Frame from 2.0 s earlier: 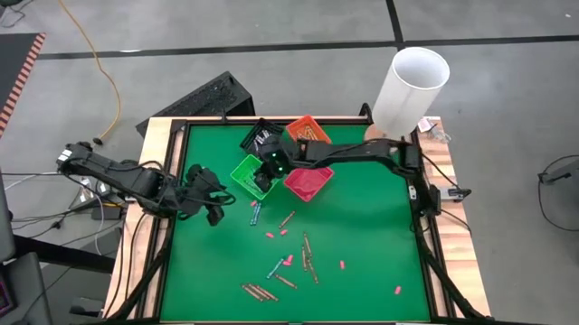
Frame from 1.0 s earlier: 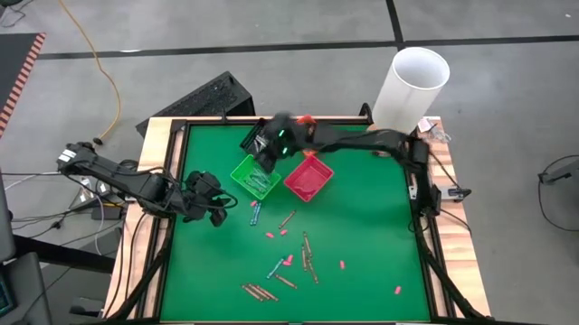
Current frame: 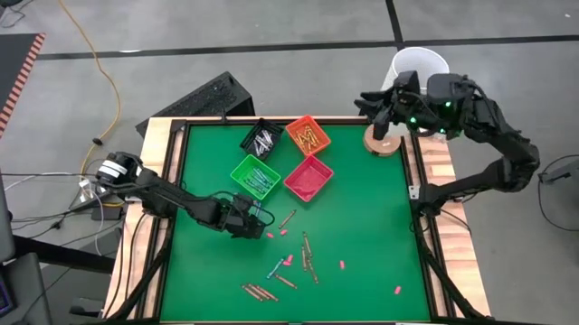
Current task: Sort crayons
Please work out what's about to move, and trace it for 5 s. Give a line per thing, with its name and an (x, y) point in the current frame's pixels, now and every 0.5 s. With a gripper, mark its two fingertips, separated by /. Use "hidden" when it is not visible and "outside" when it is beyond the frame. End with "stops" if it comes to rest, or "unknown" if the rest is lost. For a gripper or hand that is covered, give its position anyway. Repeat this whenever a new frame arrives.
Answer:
blue crayon: (254, 214) hidden hidden hidden hidden (260, 157) (265, 162) (271, 166) (274, 166) (268, 155) (262, 143)
blue crayon: (257, 214) (263, 217) (268, 221) (271, 222) stops
robot's left gripper: (251, 215)/(257, 218) (250, 209)/(256, 212) (249, 213)/(253, 216) (253, 219)/(253, 219) (266, 210)/(266, 210) (262, 160)/(262, 160) (269, 165)/(270, 165) (272, 169)/(272, 169) (277, 168)/(277, 169) (276, 166)/(277, 167) (273, 163)/(278, 172)
robot's right gripper: (353, 102)/(359, 95) (335, 117)/(340, 110) (334, 116)/(340, 109) (334, 117)/(339, 110) (335, 120)/(340, 112) (311, 136)/(314, 126) (276, 164)/(276, 152) (268, 168)/(267, 154) (265, 167)/(265, 162) (265, 161)/(265, 161) (267, 141)/(267, 141)

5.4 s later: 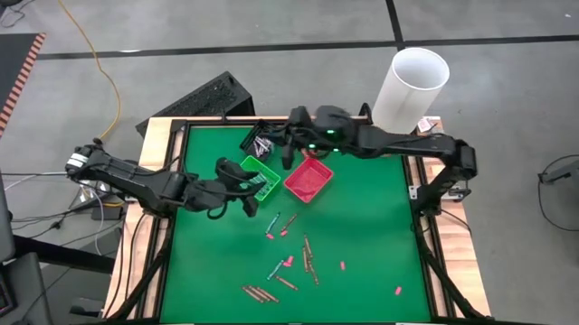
blue crayon: (257, 134) (257, 149) (258, 164) (258, 180) (258, 180) (258, 180) (258, 180) (258, 180) hidden hidden (258, 180)
blue crayon: (272, 223) (272, 223) (272, 223) (272, 223) (272, 223) hidden hidden hidden hidden (293, 178) (276, 158)
robot's left gripper: (261, 173)/(267, 181) (230, 169)/(236, 177) (227, 169)/(233, 176) (230, 180)/(236, 188) (260, 212)/(265, 220) (265, 225)/(271, 231) (269, 219)/(275, 224) (270, 222)/(271, 223) (286, 221)/(286, 222) (294, 180)/(295, 181) (273, 157)/(273, 157)
robot's right gripper: (263, 134)/(263, 134) (247, 157)/(247, 157) (248, 169)/(250, 166) (248, 152)/(250, 148) (311, 92)/(313, 85) (351, 100)/(354, 93) (336, 112)/(340, 105) (335, 113)/(339, 106) (340, 118)/(343, 111) (348, 133)/(349, 123) (306, 151)/(307, 140)

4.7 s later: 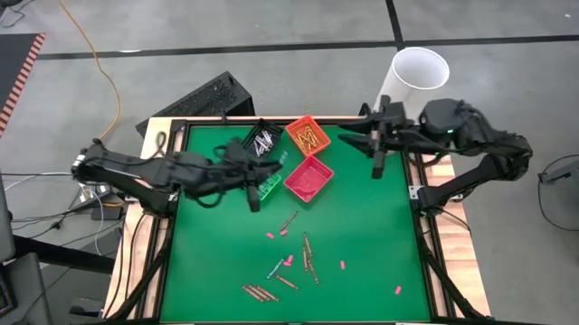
blue crayon: (281, 161) (272, 156) (271, 162) (272, 160) (273, 158) (274, 153) (274, 139) (274, 125) (267, 147) (260, 169) (257, 178)
robot's left gripper: (282, 163)/(283, 164) (272, 158)/(272, 159) (272, 163)/(272, 164) (275, 159)/(275, 160) (275, 160)/(275, 161) (274, 161)/(276, 167) (271, 157)/(277, 171) (252, 154)/(261, 167) (206, 148)/(215, 159) (210, 165)/(218, 173) (212, 169)/(220, 177)
robot's right gripper: (336, 137)/(338, 128) (287, 159)/(287, 147) (276, 164)/(275, 147) (268, 168)/(268, 152) (266, 161)/(266, 159) (266, 152)/(266, 152) (267, 138)/(267, 138) (266, 124)/(266, 123) (247, 144)/(247, 144) (252, 172)/(252, 172) (256, 176)/(258, 173)

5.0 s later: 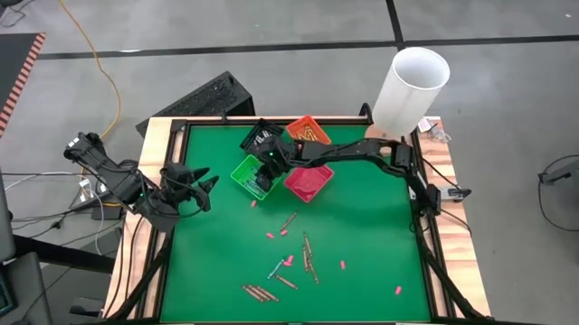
blue crayon: (275, 268) (275, 268) (275, 268) (275, 268) hidden hidden hidden hidden (302, 236) (329, 249) (339, 238)
robot's left gripper: (212, 169)/(220, 177) (219, 193)/(225, 202) (245, 229)/(251, 238) (266, 245)/(272, 256) (277, 258)/(284, 269) (273, 260)/(280, 270) (274, 264)/(275, 264) (286, 256)/(286, 256) (302, 235)/(302, 236) (328, 249)/(328, 250) (338, 239)/(338, 239)
robot's right gripper: (256, 176)/(258, 173) (262, 153)/(265, 147) (334, 114)/(339, 108) (354, 136)/(359, 131) (354, 149)/(359, 143) (354, 158)/(358, 151) (355, 168)/(358, 160) (362, 171)/(365, 161) (378, 192)/(381, 182) (368, 216)/(371, 207) (338, 240)/(340, 224)

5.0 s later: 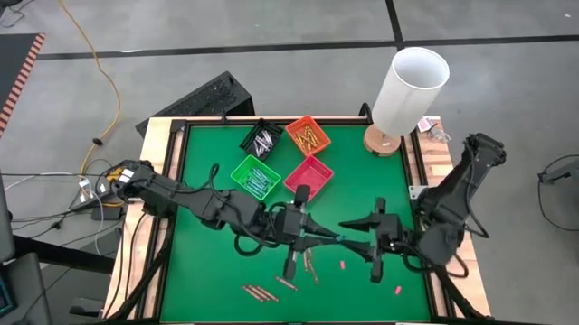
blue crayon: (339, 238) (326, 219) (318, 206) (316, 201) (315, 196) (306, 191) (287, 185) (268, 179) (257, 177) stops
robot's left gripper: (338, 239)/(338, 239) (334, 228)/(334, 228) (315, 207)/(315, 208) (316, 203)/(316, 203) (317, 197)/(317, 197) (315, 191)/(316, 201) (267, 166)/(273, 183) (226, 156)/(236, 168) (222, 157)/(232, 168) (218, 166)/(228, 179) (259, 194)/(268, 207)
robot's right gripper: (338, 240)/(340, 224) (323, 233)/(324, 214) (319, 227)/(320, 208) (307, 218)/(308, 199) (306, 204)/(306, 202) (306, 199)/(306, 198) (298, 169)/(298, 169) (266, 173)/(266, 173) (258, 178)/(259, 177) (262, 177)/(266, 168) (348, 131)/(353, 122)

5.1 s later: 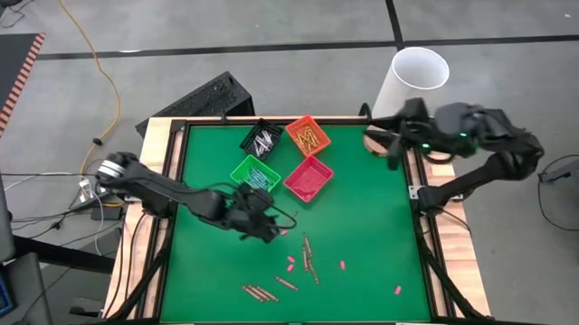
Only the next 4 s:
pink crayon: (289, 220) (289, 220) (289, 220) hidden hidden hidden hidden (312, 199) (307, 189)
robot's left gripper: (269, 201)/(278, 214) (280, 210)/(289, 220) (280, 206)/(290, 216) (284, 216)/(293, 226) (280, 225)/(287, 233) (281, 229)/(282, 230) (297, 228)/(298, 228) (309, 203)/(309, 203) (304, 192)/(304, 193)
robot's right gripper: (361, 133)/(367, 124) (365, 150)/(370, 141) (357, 155)/(363, 145) (356, 155)/(362, 146) (356, 157)/(361, 148) (356, 163)/(360, 153) (362, 169)/(366, 158) (379, 179)/(383, 166) (355, 195)/(360, 183)

